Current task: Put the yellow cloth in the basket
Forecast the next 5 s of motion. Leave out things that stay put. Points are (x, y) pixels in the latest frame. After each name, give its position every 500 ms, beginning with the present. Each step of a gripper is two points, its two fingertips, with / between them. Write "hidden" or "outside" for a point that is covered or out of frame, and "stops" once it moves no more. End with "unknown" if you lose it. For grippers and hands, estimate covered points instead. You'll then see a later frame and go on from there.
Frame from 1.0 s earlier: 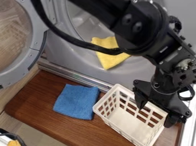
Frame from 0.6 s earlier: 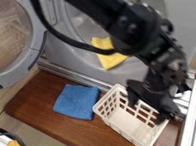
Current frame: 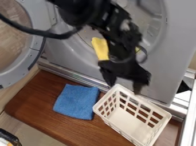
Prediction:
yellow cloth: (113, 51) (113, 51) (113, 51) (113, 51) (113, 51) (113, 53) (111, 55) (117, 57) (126, 83) (132, 102) (138, 116)
black robot gripper: (111, 86)/(137, 94) (105, 57)/(130, 63) (101, 47)/(125, 52) (102, 52)/(124, 56) (108, 54)/(122, 56) (113, 56)/(119, 56) (111, 57)/(117, 58) (114, 56)/(119, 56) (123, 80)/(129, 81) (129, 101)/(135, 103) (133, 123)/(138, 124)

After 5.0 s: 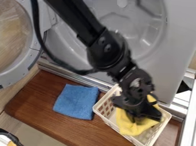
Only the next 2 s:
yellow cloth: (138, 116) (132, 123) (130, 125) (128, 125) (123, 121)
white plastic basket: (132, 116) (131, 117) (129, 119) stops
black robot gripper: (133, 123)/(138, 124) (131, 132)/(135, 134) (129, 134)/(132, 136) (120, 125)/(143, 135) (124, 115)/(150, 124)

